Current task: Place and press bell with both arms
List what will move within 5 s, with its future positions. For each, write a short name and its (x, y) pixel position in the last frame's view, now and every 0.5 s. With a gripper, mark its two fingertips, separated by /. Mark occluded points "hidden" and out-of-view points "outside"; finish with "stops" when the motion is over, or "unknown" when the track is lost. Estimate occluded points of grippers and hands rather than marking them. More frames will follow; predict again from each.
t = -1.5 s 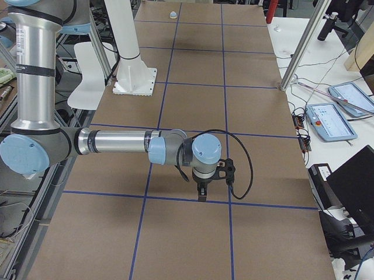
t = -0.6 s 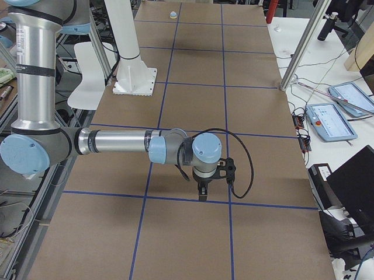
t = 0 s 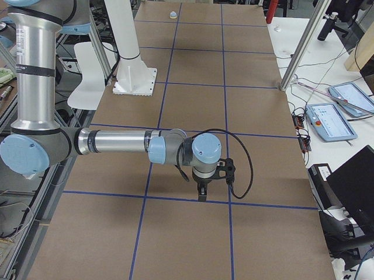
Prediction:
robot's left gripper: outside outside (174, 1)/(182, 8) (165, 8)/(175, 12) (165, 9)/(174, 11) (165, 8)/(174, 9) (166, 8)/(176, 9) (168, 12)/(177, 13) stops
robot's right gripper: (201, 175)/(202, 196) (204, 171)/(205, 192) (205, 169)/(206, 190) (207, 167)/(208, 187) (209, 164)/(211, 184) (211, 162)/(214, 182) stops

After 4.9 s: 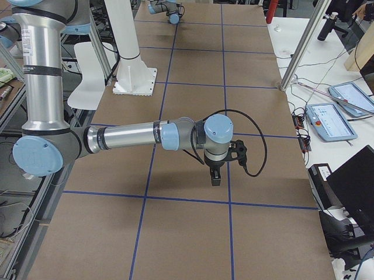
small blue and white bell: hidden hidden hidden hidden hidden (228, 30) (228, 41) (227, 57) (225, 69) (222, 76) (220, 83)
robot's left gripper: (169, 13)/(178, 14) (171, 12)/(177, 13) (170, 8)/(176, 9) (178, 2)/(184, 4) (203, 3)/(208, 7) (225, 18)/(229, 23) (231, 39)/(233, 44) (230, 56)/(230, 60) (228, 72)/(228, 77) (225, 78)/(225, 83) (224, 80)/(224, 86)

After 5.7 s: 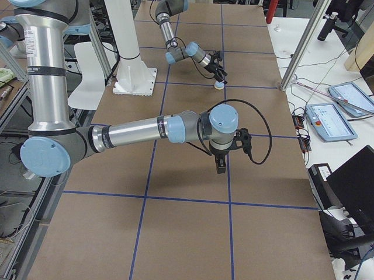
robot's left gripper: (228, 75)/(227, 83) (242, 59)/(242, 67) (243, 41)/(242, 48) (234, 28)/(232, 35) (229, 21)/(226, 28) stops
robot's right gripper: (218, 147)/(221, 167) (234, 116)/(237, 132) (238, 83)/(239, 96) (237, 64)/(237, 73) (231, 63)/(231, 64) (227, 71)/(227, 71) (224, 77)/(224, 77) (223, 81)/(223, 81) (222, 81)/(222, 81) stops

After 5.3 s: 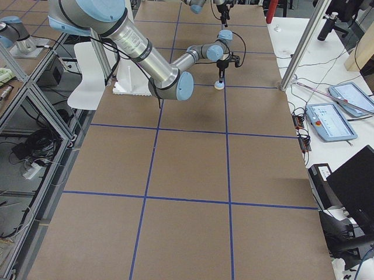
robot's left gripper: (228, 20)/(226, 27) (228, 20)/(226, 27) (226, 19)/(223, 25) (222, 4)/(218, 10) outside/(206, 4) outside stops
robot's right gripper: (220, 83)/(220, 83) (226, 75)/(226, 76) (231, 79)/(232, 88) (230, 110)/(237, 122) (218, 147)/(226, 162) (213, 161)/(218, 179) (195, 176)/(196, 196) stops

